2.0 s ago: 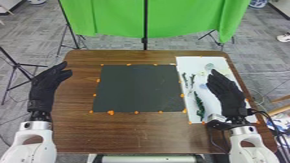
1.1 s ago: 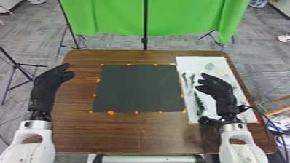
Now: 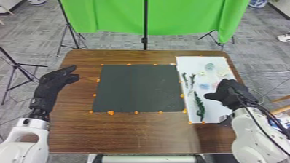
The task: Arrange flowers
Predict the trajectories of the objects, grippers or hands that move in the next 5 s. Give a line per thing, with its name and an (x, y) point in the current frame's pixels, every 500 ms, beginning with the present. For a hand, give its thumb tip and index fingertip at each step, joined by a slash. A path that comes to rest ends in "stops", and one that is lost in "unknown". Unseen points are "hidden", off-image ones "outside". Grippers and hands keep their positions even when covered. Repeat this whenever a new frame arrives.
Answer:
dark green leafy sprig: (199, 106) (199, 106) (199, 106) (199, 106) (198, 106) (202, 108) (209, 102) (181, 93) (140, 87) (116, 89) (110, 95)
left robot hand: (78, 77)/(76, 67) (82, 79)/(79, 69) (82, 80)/(81, 70) (83, 80)/(81, 70) (83, 81)/(81, 71) (82, 81)/(80, 71) (82, 81)/(81, 72) (56, 76)/(54, 67) (54, 78)/(51, 69) (62, 79)/(59, 71) (68, 80)/(66, 72)
right robot hand: (205, 96)/(219, 84) (197, 103)/(210, 91) (193, 108)/(206, 95) (195, 109)/(202, 96) (194, 108)/(197, 97) (201, 111)/(204, 101) (207, 101)/(211, 93) (179, 91)/(183, 83) (139, 85)/(142, 77) (116, 87)/(119, 79) (111, 92)/(114, 84)

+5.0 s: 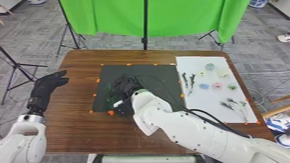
branched sprig with pale buds: (236, 108) (236, 108) (236, 108) (236, 108) (236, 108) (236, 108) (236, 108) (236, 108) (236, 107) (237, 106) (230, 97)
left robot hand: (68, 80)/(66, 72) (72, 81)/(69, 72) (72, 81)/(70, 72) (72, 81)/(70, 72) (72, 81)/(69, 72) (63, 84)/(60, 75) (55, 86)/(52, 77) (53, 88)/(50, 79) (57, 89)/(54, 80) stops
right robot hand: (111, 92)/(114, 84) (115, 94)/(118, 86) (112, 93)/(118, 86) (113, 94)/(117, 86) (112, 94)/(117, 86) (162, 89)/(170, 81) (212, 84)/(223, 76) (238, 88)/(251, 80) (235, 98)/(246, 90) (236, 100)/(244, 92) (228, 92)/(233, 83)

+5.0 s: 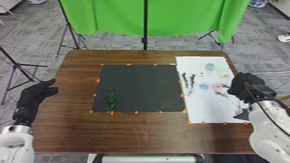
branched sprig with pale buds: (230, 97) (179, 85) (135, 89) (134, 92) (134, 95) (134, 95) (134, 96) stops
right robot hand: (228, 92)/(233, 83) (179, 81)/(183, 72) (134, 85)/(137, 76) (131, 88)/(135, 80) (130, 90)/(134, 82) (129, 91)/(134, 83) (129, 89)/(136, 81) (133, 84)/(141, 75) (142, 80)/(151, 71) (158, 79)/(167, 69) (174, 77)/(183, 67)

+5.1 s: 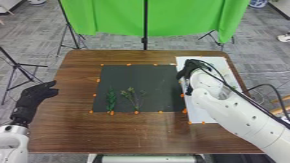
forked green sprig: (188, 83) (188, 83) (187, 83) (186, 81) (178, 76) (149, 71) (142, 73) (150, 82) (157, 90) (160, 94) (158, 96)
left robot hand: (58, 91)/(56, 82) (59, 92)/(57, 82) (60, 92)/(58, 83) (61, 92)/(59, 83) (61, 92)/(59, 83) (60, 92)/(59, 83) (61, 92)/(59, 83) (61, 93)/(59, 83) (61, 93)/(60, 84) stops
right robot hand: (177, 77)/(186, 67) (179, 80)/(185, 71) (181, 84)/(184, 75) (181, 81)/(183, 73) (173, 75)/(177, 67) (145, 71)/(148, 62) (138, 74)/(141, 65) (146, 81)/(150, 73) (154, 89)/(158, 80) (157, 93)/(160, 84) (156, 95)/(159, 86)

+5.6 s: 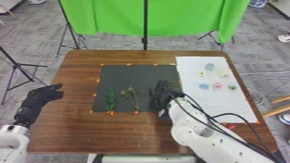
light blue flower: (204, 86) (204, 86) (204, 86) hidden (204, 86) (204, 86) (188, 65) (150, 52) (109, 65) (86, 89) (93, 93)
left robot hand: (63, 94)/(62, 85) (64, 94)/(63, 85) (64, 94)/(63, 85) (64, 94)/(63, 85) (64, 94)/(63, 85) (66, 94)/(65, 85) (57, 92)/(54, 83) (56, 91)/(52, 81) (62, 89)/(58, 79) (68, 86)/(63, 76) (64, 90)/(59, 80)
right robot hand: (154, 97)/(157, 88) (153, 97)/(156, 88) (152, 91)/(159, 81) (184, 67)/(192, 58) (196, 81)/(203, 71) (202, 89)/(205, 82) (187, 68)/(189, 60) (150, 54)/(150, 47) (112, 66)/(108, 60) (88, 89)/(83, 84) (96, 94)/(90, 88)

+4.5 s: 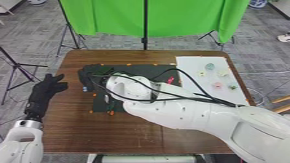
light blue flower: (86, 89) (93, 93) hidden hidden hidden (101, 100) stops
left robot hand: (68, 86)/(63, 76) (64, 90)/(59, 80) (63, 93)/(58, 82) (62, 95)/(57, 85) (60, 98)/(56, 87) (59, 99)/(55, 89) (60, 100)/(56, 90) (60, 101)/(56, 90) (61, 102)/(56, 91) (62, 102)/(57, 91) (65, 99)/(61, 89)
right robot hand: (88, 89)/(83, 84) (96, 94)/(90, 88) (97, 97)/(92, 90) (98, 100)/(94, 92) (123, 65)/(123, 52) (176, 44)/(182, 32) (211, 67)/(220, 59) (212, 82)/(219, 75) (210, 77)/(212, 72) (183, 38)/(182, 32) (137, 41)/(135, 35)

